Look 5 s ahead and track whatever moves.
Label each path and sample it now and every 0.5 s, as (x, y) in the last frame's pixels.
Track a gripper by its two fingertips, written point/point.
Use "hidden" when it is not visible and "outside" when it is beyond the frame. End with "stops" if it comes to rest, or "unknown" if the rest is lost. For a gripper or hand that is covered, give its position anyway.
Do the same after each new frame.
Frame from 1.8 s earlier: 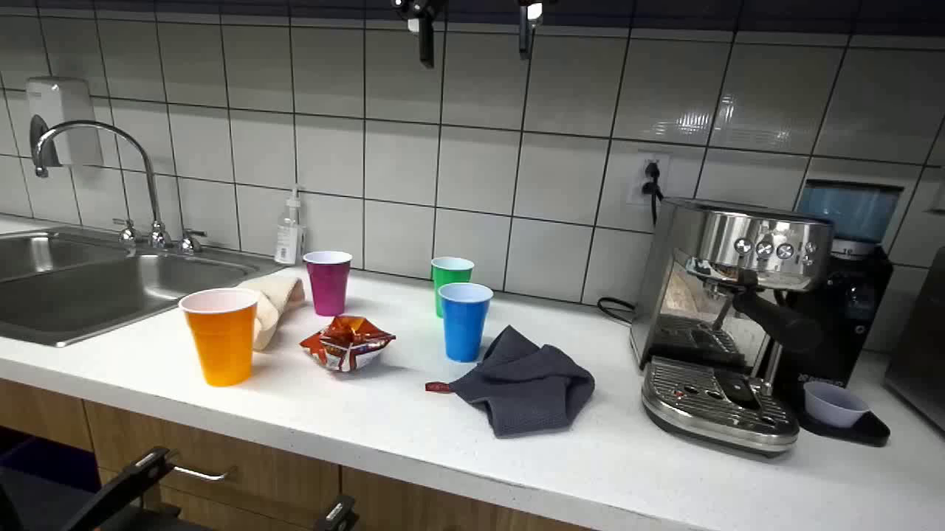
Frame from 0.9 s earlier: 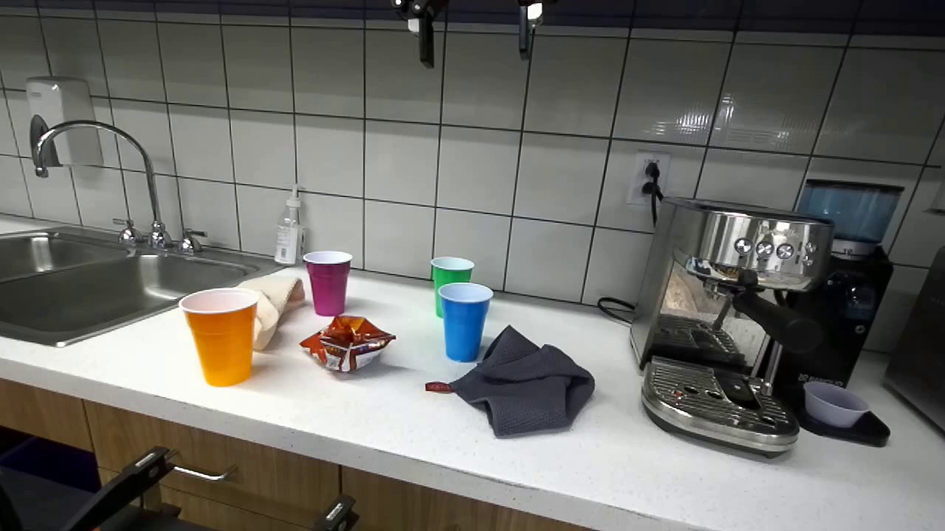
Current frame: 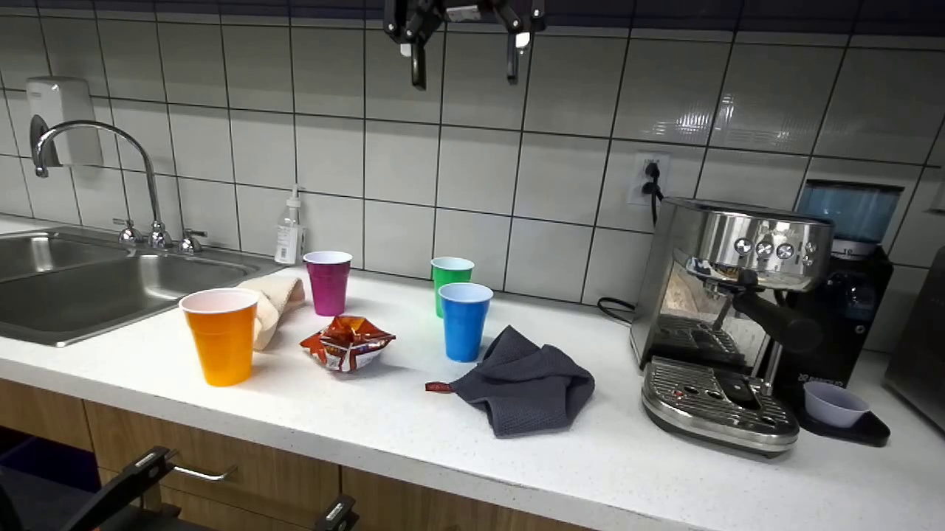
gripper: (513, 83)/(425, 88) (504, 129)/(421, 133) (494, 163)/(416, 164) (493, 195)/(422, 193) (496, 231)/(432, 226) (497, 260)/(439, 252) (506, 276)/(452, 267) (515, 289)/(465, 280) (514, 299)/(468, 290) (507, 304)/(463, 296) (507, 305)/(463, 297)

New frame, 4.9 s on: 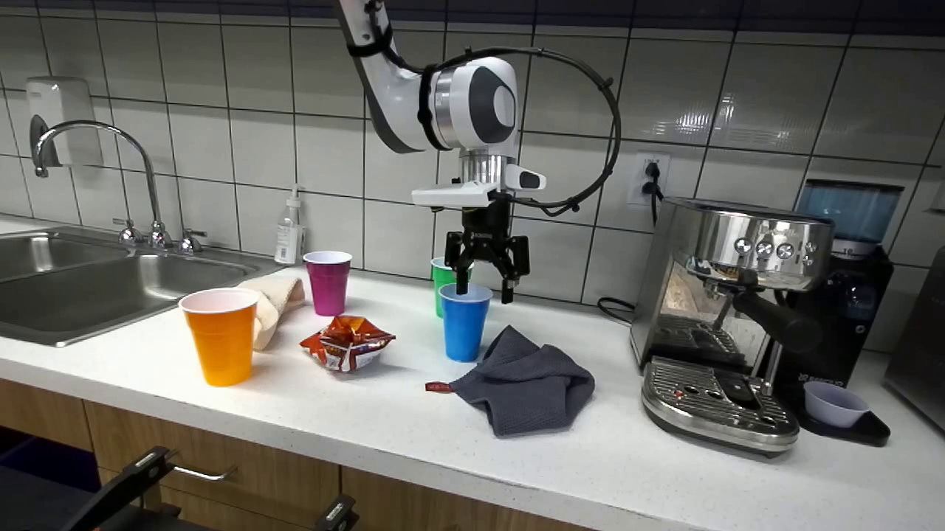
blue plastic cup: (464, 322) (464, 322) (464, 322) (464, 322) (464, 322) (465, 321) (470, 310) (471, 294) (466, 287) (459, 284) (447, 280)
gripper: (507, 305)/(463, 297) (507, 305)/(463, 297) (508, 309)/(464, 301) (501, 320)/(469, 313) (488, 323)/(482, 321) (487, 320)/(485, 319) (492, 307)/(489, 307) (493, 288)/(490, 287) (490, 282)/(487, 282) (483, 278)/(480, 278) (475, 275)/(471, 274)

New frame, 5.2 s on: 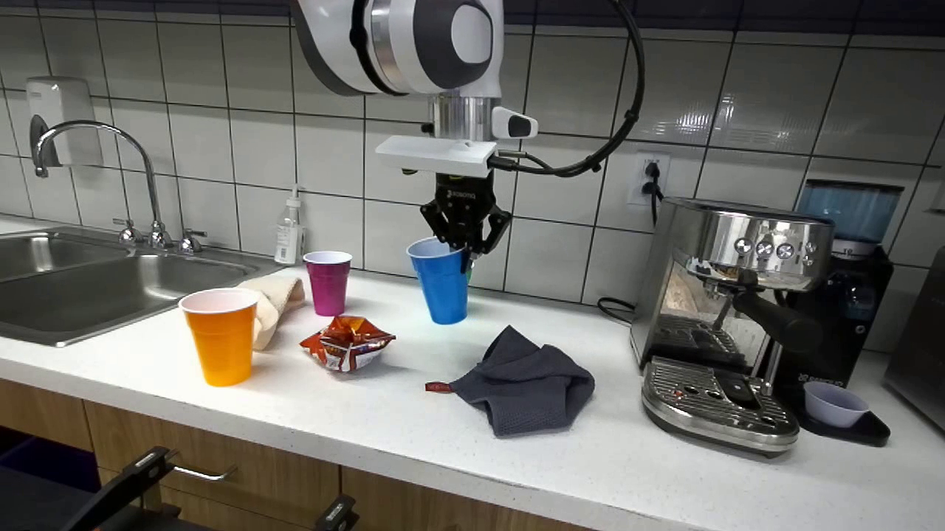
blue plastic cup: (442, 279) (417, 272) (378, 263) (333, 247) (311, 237) (292, 233) (262, 231) (241, 235) (224, 242) (207, 249) (204, 254)
gripper: (467, 274)/(463, 273) (445, 267)/(441, 267) (406, 256)/(402, 255) (358, 242)/(355, 241) (341, 228)/(337, 227) (323, 224)/(319, 224) (293, 220)/(289, 219) (273, 222)/(269, 221) (255, 226)/(251, 226) (241, 237)/(237, 236) (239, 245)/(234, 244)

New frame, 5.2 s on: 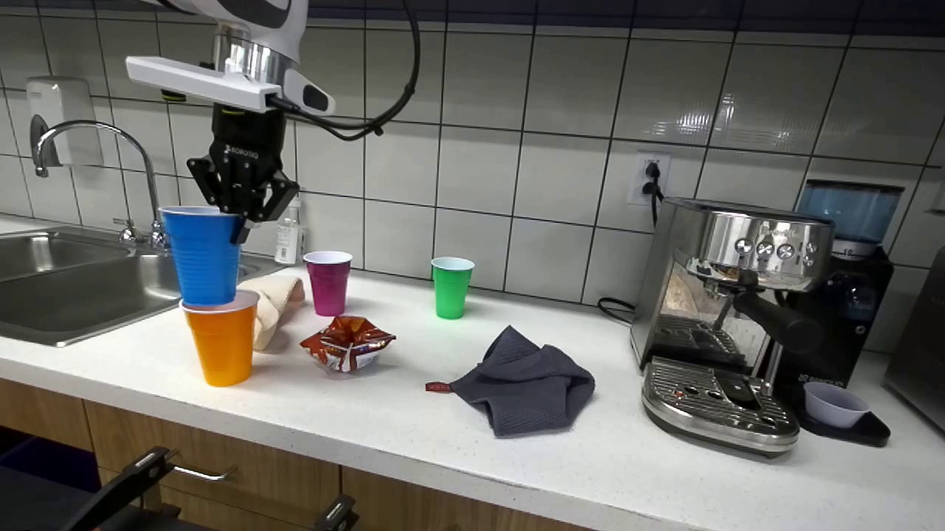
blue plastic cup: (204, 255) (213, 261) (221, 271) (224, 282) (222, 292) (220, 302) (220, 310) (221, 315) (222, 331) stops
gripper: (239, 245)/(235, 244) (247, 250)/(243, 249) (256, 261)/(252, 260) (256, 272)/(252, 271) (254, 283)/(250, 282) (250, 296)/(246, 295) (251, 303)/(247, 303) (252, 308)/(248, 307) (271, 308)/(232, 300) (282, 301)/(219, 288) (285, 299)/(222, 286)

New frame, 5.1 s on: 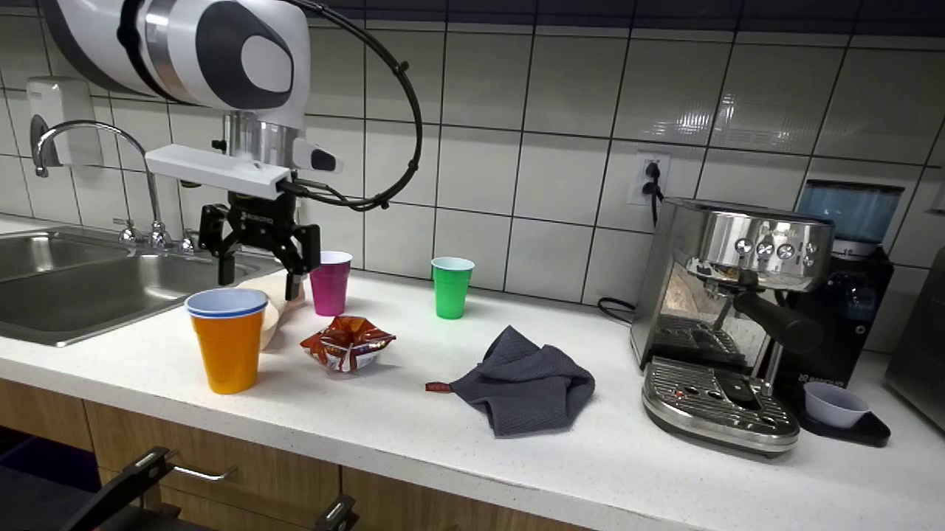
gripper: (290, 297)/(227, 285) (326, 281)/(268, 269) (359, 267)/(305, 255) (374, 254)/(323, 243) (379, 254)/(330, 243) (379, 254)/(330, 243) (379, 255)/(330, 244) (381, 251)/(333, 240) (381, 247)/(336, 237) (375, 252)/(331, 242) (370, 253)/(329, 244)

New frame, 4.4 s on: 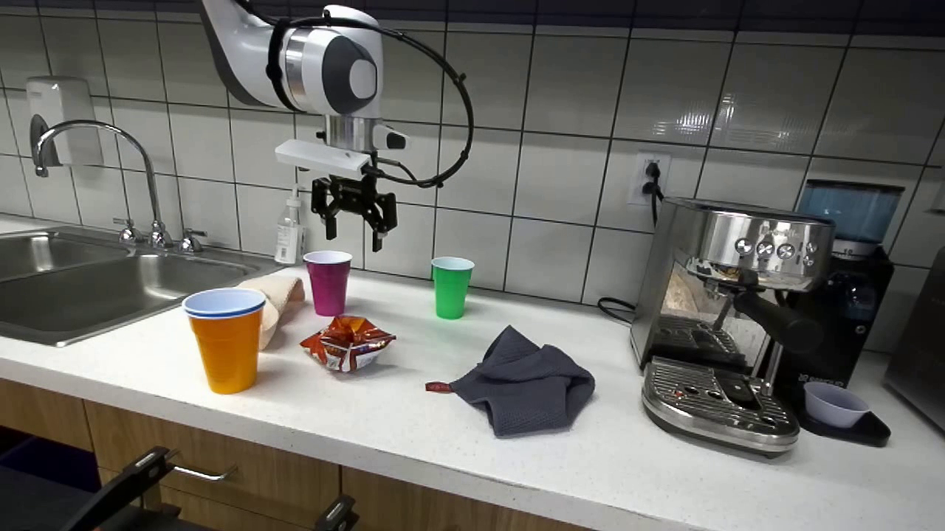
gripper: (376, 251)/(333, 241) (370, 253)/(329, 243) (371, 256)/(332, 247) (371, 264)/(334, 255) (370, 265)/(333, 256) (370, 265)/(333, 256) (370, 265)/(333, 256) (370, 265)/(333, 256) (366, 268)/(329, 260) (352, 274)/(331, 269) (345, 271)/(344, 271)

